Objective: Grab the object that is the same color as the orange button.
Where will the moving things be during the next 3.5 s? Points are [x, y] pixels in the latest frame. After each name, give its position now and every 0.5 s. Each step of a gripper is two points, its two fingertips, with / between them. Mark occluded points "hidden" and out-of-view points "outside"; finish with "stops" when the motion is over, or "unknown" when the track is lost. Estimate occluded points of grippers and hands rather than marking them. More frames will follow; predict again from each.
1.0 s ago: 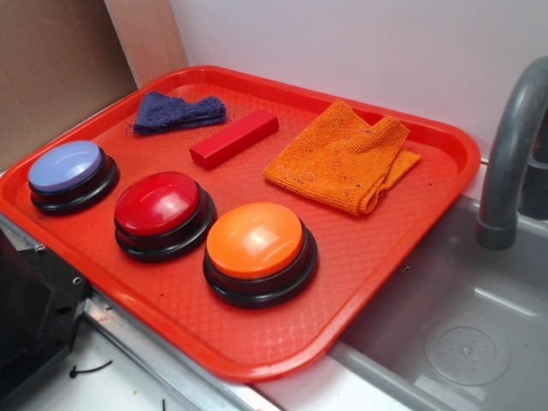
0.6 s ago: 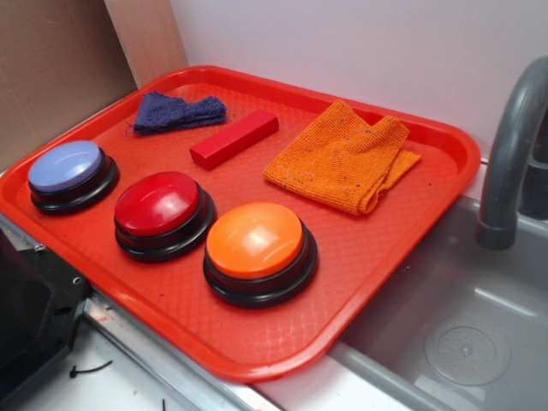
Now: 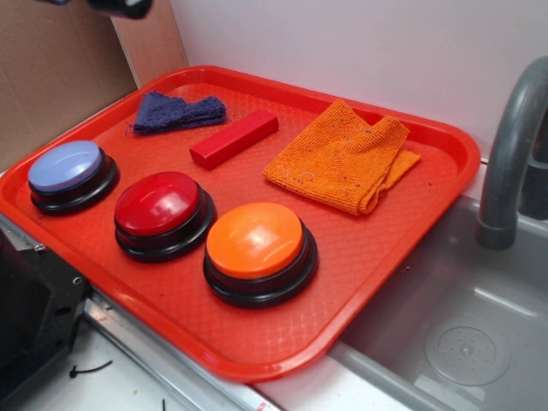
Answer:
orange cloth: [340, 158] [340, 158] [340, 158] [341, 158] [340, 158] [332, 150] [305, 123] [253, 25]
robot's right gripper: [79, 9]/[139, 16] [208, 58]/[276, 60] [284, 126]/[347, 136] [306, 155]/[364, 162] [311, 158]/[354, 164] [314, 159]/[340, 164] [279, 100]/[297, 101] outside

